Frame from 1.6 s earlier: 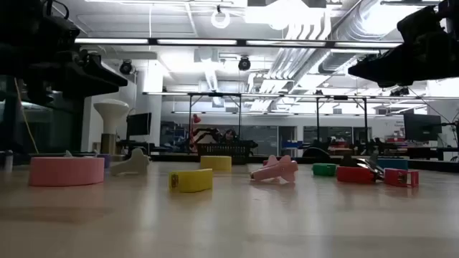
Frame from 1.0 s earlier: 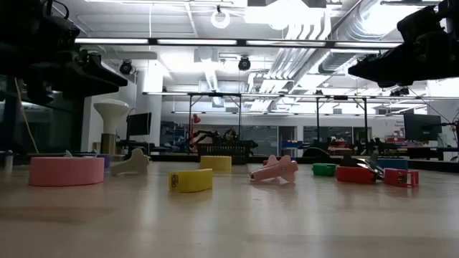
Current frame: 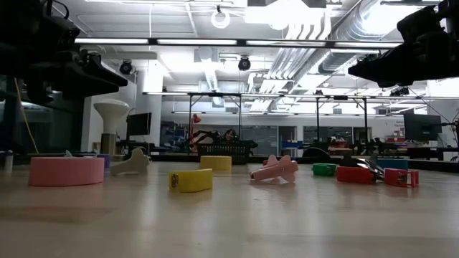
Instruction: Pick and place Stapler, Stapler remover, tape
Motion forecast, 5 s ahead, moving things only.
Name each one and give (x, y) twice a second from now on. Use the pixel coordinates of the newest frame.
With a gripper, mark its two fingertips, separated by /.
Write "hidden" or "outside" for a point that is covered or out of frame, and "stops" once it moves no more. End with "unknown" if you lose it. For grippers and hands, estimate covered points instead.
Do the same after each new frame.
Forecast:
robot's right gripper: (347, 71)/(347, 71) (347, 71)/(347, 71) (347, 71)/(347, 71) (347, 71)/(347, 71) (344, 77)/(344, 77) (340, 76)/(340, 76) (319, 101)/(319, 101) (302, 125)/(302, 125) (325, 136)/(325, 136) (341, 148)/(341, 148) (364, 149)/(366, 148)

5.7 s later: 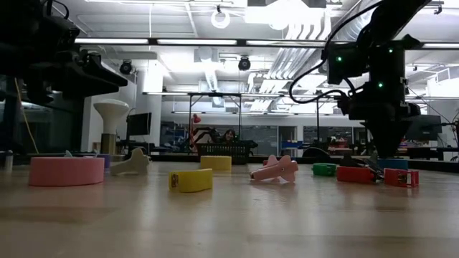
light blue tape roll: (392, 165) (392, 165) (395, 164) (419, 151) hidden hidden hidden hidden hidden hidden hidden
robot's right gripper: (383, 159)/(390, 156) (383, 166)/(388, 164) (390, 168)/(392, 167) (408, 152)/(409, 152) outside outside outside outside outside outside outside

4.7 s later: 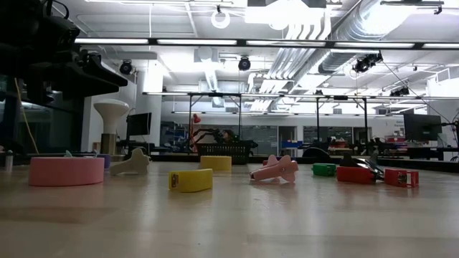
robot's right gripper: outside outside outside outside outside (438, 94)/(445, 104) (370, 121)/(379, 125) (327, 150)/(337, 152) (317, 161)/(328, 162) (317, 172)/(328, 172) (330, 176)/(338, 175)

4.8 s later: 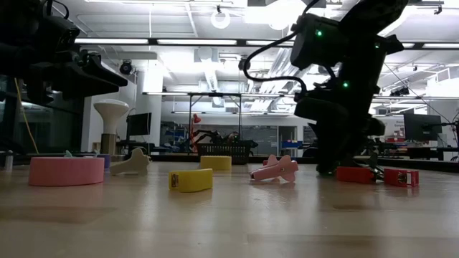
green stapler: (326, 170) (328, 170) (294, 145) (261, 126) (238, 132) (238, 136) hidden hidden hidden hidden hidden
robot's right gripper: (324, 174)/(335, 174) (332, 176)/(337, 175) (305, 157)/(307, 157) (257, 129)/(260, 128) (236, 135)/(237, 133) (240, 138)/(242, 137) (238, 138)/(241, 137) (253, 133)/(256, 132) (278, 145)/(273, 140) (277, 149)/(267, 145) (277, 156)/(267, 151)

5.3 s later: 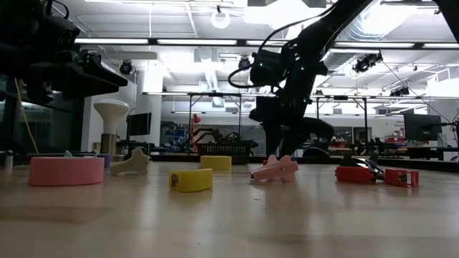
red stapler: (274, 164) (274, 164) (274, 164) (262, 153) (246, 134) (239, 131) (234, 135) hidden hidden hidden hidden
robot's right gripper: (277, 163)/(268, 159) (279, 166)/(269, 162) (277, 168)/(271, 165) (265, 158)/(263, 156) (247, 133)/(246, 130) (241, 135)/(240, 132) (236, 138)/(235, 136) (238, 140)/(236, 136) (242, 133)/(241, 128) (255, 130)/(253, 126) (266, 134)/(262, 131)

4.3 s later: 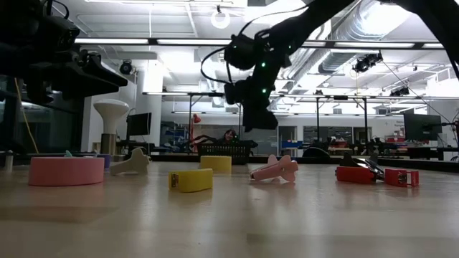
dark navy tape roll: (291, 160) (291, 160) (291, 160) (291, 160) (291, 160) (291, 160) (295, 158) (302, 156) (377, 116) hidden hidden
robot's right gripper: (247, 130)/(245, 125) (265, 133)/(262, 130) (278, 137)/(276, 135) (304, 143)/(307, 139) (294, 155)/(291, 147) (289, 164)/(283, 158) (290, 165)/(286, 161) (304, 156)/(303, 155) (387, 114)/(385, 114) outside outside

